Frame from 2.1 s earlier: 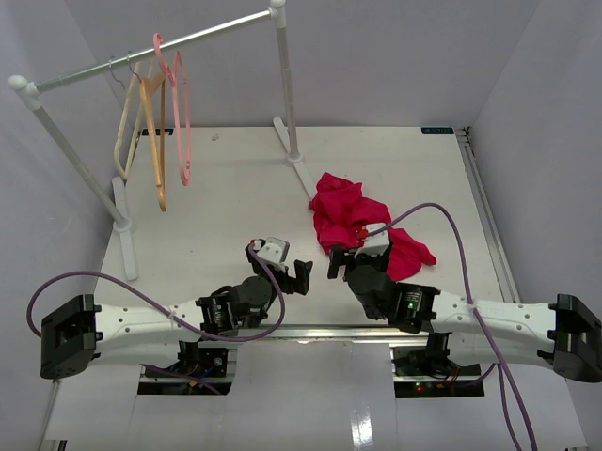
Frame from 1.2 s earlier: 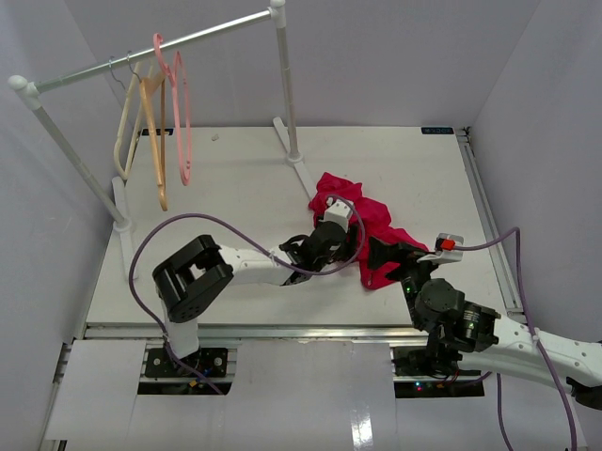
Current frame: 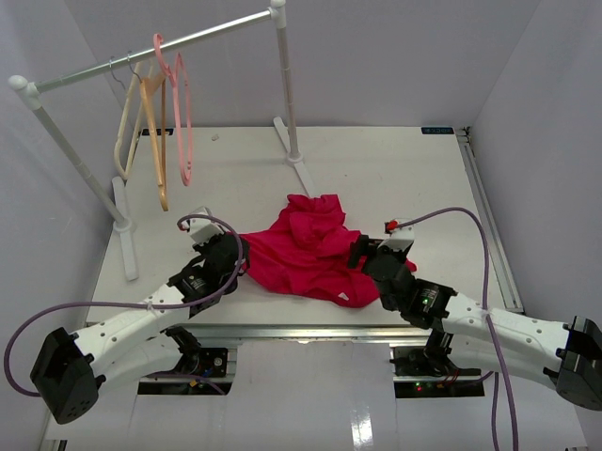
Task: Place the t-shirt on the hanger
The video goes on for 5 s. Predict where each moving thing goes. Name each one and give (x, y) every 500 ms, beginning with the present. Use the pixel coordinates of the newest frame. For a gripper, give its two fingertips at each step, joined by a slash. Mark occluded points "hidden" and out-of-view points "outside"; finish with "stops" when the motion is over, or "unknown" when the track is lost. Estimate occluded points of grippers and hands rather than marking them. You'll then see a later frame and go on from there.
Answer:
robot's left gripper: (227, 235)/(228, 234) (261, 241)/(282, 241) (290, 275)/(308, 281) (299, 277)/(302, 278) (296, 263)/(296, 263) (297, 260)/(297, 260) (297, 259)/(297, 259) (293, 262)/(293, 262) stops
robot's right gripper: (352, 243)/(380, 245) (343, 256)/(359, 256) (343, 283)/(357, 281) (353, 285)/(354, 285) (354, 266)/(354, 266) (340, 270)/(359, 265) (335, 281)/(350, 277) (340, 290)/(357, 285) (348, 292)/(366, 287) (350, 282)/(366, 278) (352, 285)/(363, 282)

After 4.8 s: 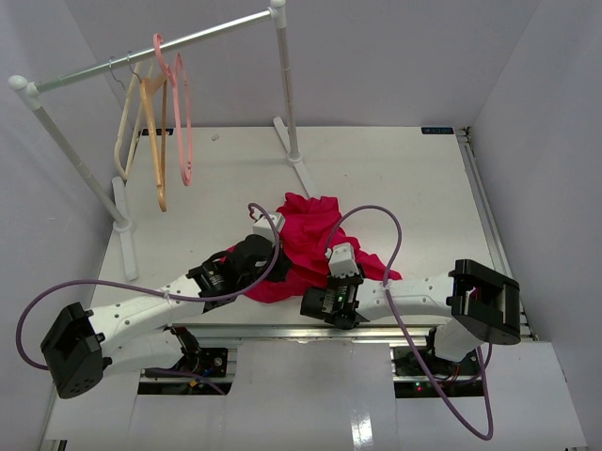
robot's left gripper: (291, 262)/(291, 262) (291, 261)/(291, 261) (286, 256)/(286, 256) (290, 241)/(290, 241) stops
robot's right gripper: (354, 285)/(366, 282) (347, 288)/(356, 285) (359, 274)/(359, 274) (366, 240)/(366, 240) (361, 251)/(362, 251) (343, 278)/(349, 275) (326, 303)/(336, 298) (318, 304)/(334, 299) (324, 299)/(336, 296) (335, 300)/(345, 298) (345, 305)/(346, 305)

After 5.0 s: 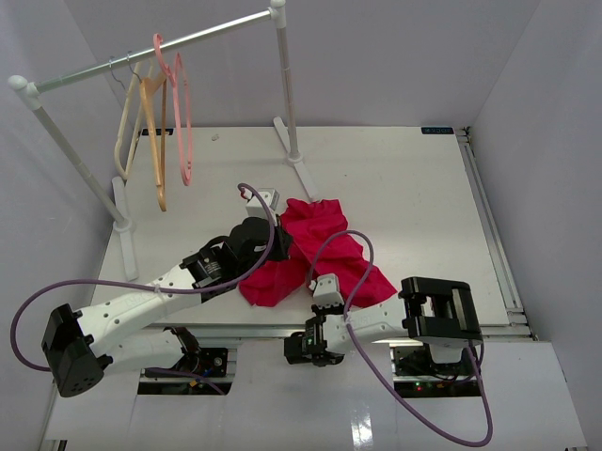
robot's left gripper: (291, 236)/(291, 236) (291, 235)/(291, 235) (290, 231)/(290, 231) (285, 190)/(313, 193) (222, 114)/(257, 110) (160, 102)/(193, 95) (163, 108)/(186, 103) (174, 112)/(185, 110) (181, 107)/(181, 107) (181, 102)/(181, 102) (183, 112)/(183, 112)
robot's right gripper: (345, 305)/(346, 305) (360, 267)/(361, 267) (365, 232)/(365, 232) (353, 241)/(353, 241) stops

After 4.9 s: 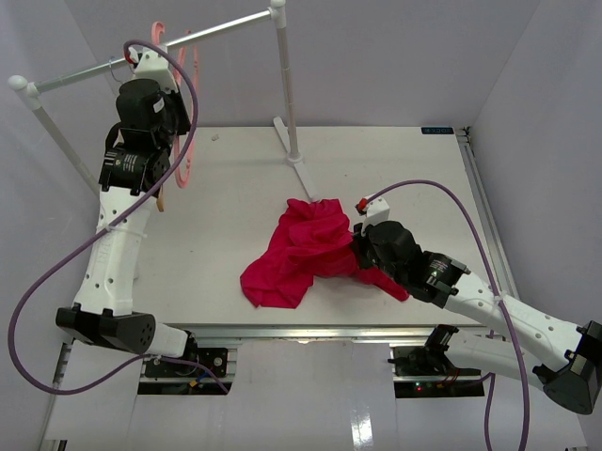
red t-shirt: (315, 254) (316, 254) (317, 254) (319, 255) (319, 255) (319, 255) (321, 254) (323, 253) (327, 251) (331, 250) (334, 252)
pink plastic hanger: (182, 104) (227, 161) (260, 212) (280, 247) (284, 256) (288, 257) (294, 253) (300, 252) (307, 235) (310, 232) (317, 236)
robot's left gripper: (180, 105)/(180, 105) (202, 154)/(202, 154) (272, 224)/(272, 224) (269, 252)/(269, 252) (275, 263)/(275, 263) (280, 256)/(280, 256) (280, 256)/(280, 256) (288, 254)/(288, 254) (296, 234)/(296, 234) (302, 233)/(302, 233) (305, 238)/(305, 238)
robot's right gripper: (352, 244)/(352, 244) (352, 244)/(352, 244) (374, 237)/(374, 237) (380, 233)/(380, 232) (380, 232)/(380, 232) (374, 233)/(374, 233) (374, 225)/(374, 225) (371, 220)/(371, 220) (363, 217)/(363, 217) (359, 201)/(359, 201) (344, 213)/(344, 213)

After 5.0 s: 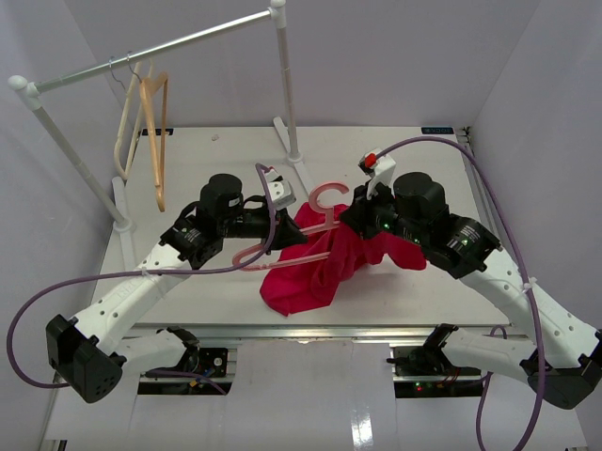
red t-shirt: (334, 252) (334, 254) (335, 255) (342, 270) (344, 276) (345, 277) (349, 276) (353, 275) stops
pink plastic hanger: (317, 237) (322, 241) (319, 245) (314, 259) (319, 257) (330, 248) (342, 239) (354, 230) stops
robot's left gripper: (308, 238)/(308, 238) (313, 241)/(313, 241) (309, 247)/(309, 247) (301, 260)/(301, 260) (302, 267)/(302, 267) (297, 193)/(307, 213) (290, 235)/(303, 242) (307, 254)/(320, 256) (321, 272)/(332, 274) (318, 267)/(330, 269) (317, 269)/(326, 270)
robot's right gripper: (340, 215)/(340, 215) (332, 227)/(348, 215) (342, 241)/(360, 207) (328, 261)/(332, 225) (324, 263)/(324, 261) (344, 245)/(345, 242) (363, 232)/(365, 229) stops

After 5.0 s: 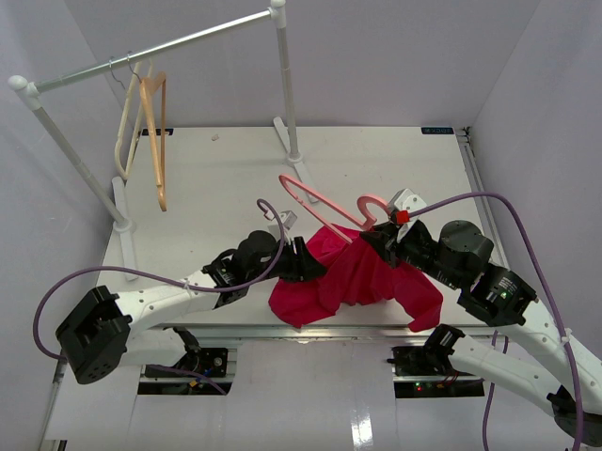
red t-shirt: (355, 276) (356, 274) (354, 261) (348, 258) (343, 260) (340, 265) (338, 270) (337, 274) stops
pink plastic hanger: (357, 231) (358, 231) (358, 238) (346, 239) (337, 241) (335, 249) (333, 254) stops
robot's left gripper: (317, 269)/(326, 270) (319, 260)/(319, 260) (278, 183)/(278, 183) (281, 182)/(281, 182) (318, 202)/(320, 202) (284, 177)/(297, 191) (301, 210)/(302, 224) (310, 228)/(308, 248) (314, 243)/(314, 246) (317, 239)/(314, 256) (316, 245)/(316, 245)
robot's right gripper: (361, 231)/(363, 229) (359, 232)/(361, 229) (362, 240)/(364, 238) (351, 242)/(353, 240) (330, 228)/(331, 226) (341, 237)/(343, 235) (334, 254)/(335, 251) (335, 257)/(336, 255) (339, 260)/(340, 257) (335, 259)/(336, 256) (341, 251)/(343, 246)

